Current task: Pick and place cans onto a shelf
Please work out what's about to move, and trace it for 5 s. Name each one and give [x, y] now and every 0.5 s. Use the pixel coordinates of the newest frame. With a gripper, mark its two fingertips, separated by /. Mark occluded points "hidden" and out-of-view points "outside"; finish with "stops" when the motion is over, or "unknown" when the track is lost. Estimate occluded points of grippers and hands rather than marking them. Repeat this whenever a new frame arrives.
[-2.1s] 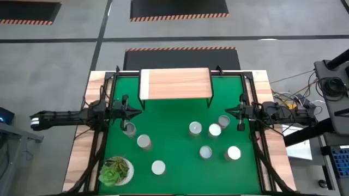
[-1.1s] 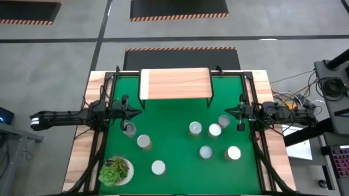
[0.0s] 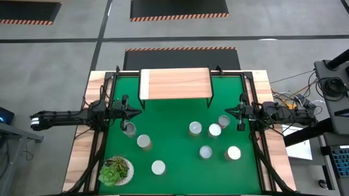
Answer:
robot's left gripper: [142, 112]/[142, 112] [142, 112]/[142, 112] [142, 112]/[142, 112] [142, 112]/[142, 112] [142, 112]/[142, 112] [142, 112]/[142, 112] [134, 105]/[134, 105] [132, 100]/[132, 100] [148, 113]/[148, 113] [129, 126]/[129, 126] [128, 127]/[132, 129]
robot's right gripper: [222, 112]/[222, 112] [222, 112]/[222, 112] [222, 112]/[222, 112] [222, 112]/[222, 112] [222, 112]/[222, 112] [222, 112]/[222, 112] [222, 112]/[222, 112] [224, 109]/[224, 108] [228, 104]/[228, 104] [232, 101]/[232, 101] [232, 100]/[232, 100]

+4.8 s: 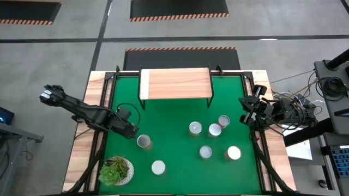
grey can with silver lid: hidden hidden hidden hidden [151, 114] [155, 99] [156, 83] [155, 79] stops
robot's left gripper: [130, 127]/[130, 127] [125, 125]/[135, 130] [123, 124]/[134, 130] [124, 125]/[133, 130] [134, 115]/[143, 123] [148, 87]/[157, 97] [149, 75]/[157, 84] [150, 72]/[158, 81] [151, 74]/[159, 83] [151, 74]/[160, 83] [152, 69]/[160, 80]

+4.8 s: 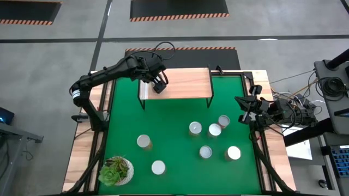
robot's left gripper: [151, 73]/[160, 83] [158, 73]/[161, 85] [158, 79]/[158, 79] [159, 74]/[159, 74] [153, 71]/[153, 71] [155, 75]/[155, 75] [153, 74]/[153, 74] [151, 68]/[151, 68] [152, 67]/[152, 67] [155, 70]/[155, 70] [157, 71]/[157, 71]

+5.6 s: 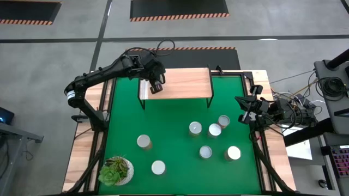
robot's left gripper: [160, 78]/[160, 78] [158, 77]/[158, 77] [155, 74]/[155, 74] [155, 74]/[155, 74] [169, 89]/[169, 89] [161, 111]/[161, 111] [150, 109]/[150, 109] stops
robot's right gripper: [230, 99]/[230, 99] [230, 99]/[230, 99] [230, 99]/[230, 98] [231, 98]/[231, 98] [230, 99]/[230, 99] [215, 101]/[215, 101] [206, 126]/[206, 126] [199, 132]/[200, 130] [200, 133]/[202, 122] [197, 137]/[198, 125] [191, 137]/[193, 126]

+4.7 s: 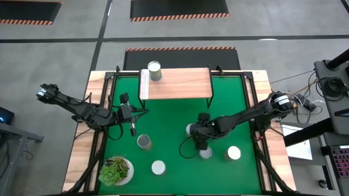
green can with silver lid: [192, 131] [189, 132] [186, 132] [185, 132] [185, 132] [185, 133] [185, 134] [185, 134] [183, 130] [180, 118] [177, 104]
robot's left gripper: [149, 110]/[149, 110] [149, 110]/[149, 110] [149, 110]/[149, 110] [154, 121]/[154, 121] [171, 133]/[171, 133] [178, 137]/[178, 137] [178, 134]/[178, 134] [178, 133]/[178, 133] [166, 121]/[166, 121] [149, 104]/[149, 104] [146, 100]/[146, 100]
robot's right gripper: [193, 138]/[195, 126] [189, 138]/[191, 126] [190, 137]/[191, 129] [193, 137]/[193, 127] [193, 135]/[192, 123] [189, 139]/[188, 127] [184, 140]/[182, 129] [182, 140]/[181, 129] [181, 136]/[181, 124] [170, 116]/[175, 104] [171, 102]/[179, 93]

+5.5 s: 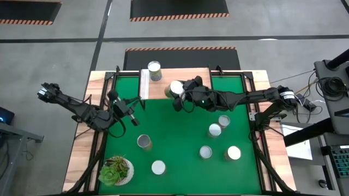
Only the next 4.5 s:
green can with silver lid: [174, 89] [175, 85] [175, 86] [175, 84] [175, 85] [168, 88] [166, 89] [165, 89] [164, 90] [161, 89]
robot's left gripper: [140, 96]/[140, 96] [136, 93]/[136, 93] [136, 93]/[136, 93] [136, 93]/[136, 93] [144, 102]/[144, 102] [143, 101]/[143, 101] [146, 105]/[146, 105] [162, 103]/[162, 103] [161, 95]/[161, 95] [157, 93]/[157, 93]
robot's right gripper: [170, 89]/[178, 81] [170, 85]/[178, 77] [169, 85]/[178, 77] [170, 83]/[180, 74] [182, 73]/[189, 66] [176, 86]/[177, 84] [171, 91]/[171, 90] [176, 84]/[176, 83] [171, 89]/[171, 88] [168, 90]/[169, 88]

